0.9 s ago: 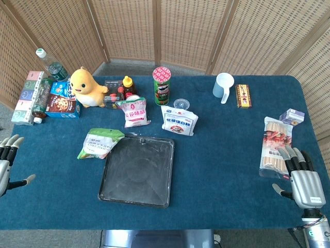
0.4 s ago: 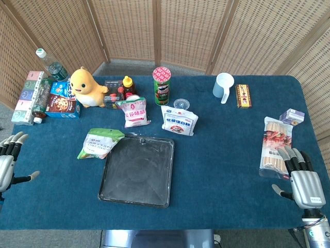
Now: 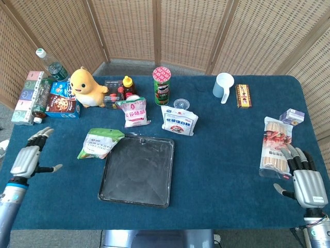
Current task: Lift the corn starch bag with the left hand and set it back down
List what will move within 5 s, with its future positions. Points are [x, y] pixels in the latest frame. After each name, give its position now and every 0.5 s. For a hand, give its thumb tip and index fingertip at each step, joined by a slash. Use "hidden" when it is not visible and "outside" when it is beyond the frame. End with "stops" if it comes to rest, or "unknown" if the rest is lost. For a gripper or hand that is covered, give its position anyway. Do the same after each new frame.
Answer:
green and white corn starch bag: [101, 143] [101, 143] [101, 143] [101, 141] [100, 141] [107, 146] [115, 154] [118, 159] [115, 160] [114, 156] [104, 145]
left robot hand: [62, 165]/[53, 129] [92, 161]/[85, 128] [96, 157]/[89, 129] [97, 154]/[93, 136] [93, 151]/[93, 137] [92, 151]/[98, 139] [98, 149]/[107, 143] [103, 152]/[113, 148] [101, 154]/[112, 150] [98, 149]/[107, 143] [89, 149]/[94, 137]

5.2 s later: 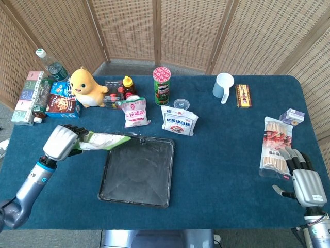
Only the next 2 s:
left robot hand: [86, 149]/[89, 135] [89, 150]/[85, 134] [94, 155]/[89, 135] [85, 160]/[77, 127] [70, 162]/[61, 127]

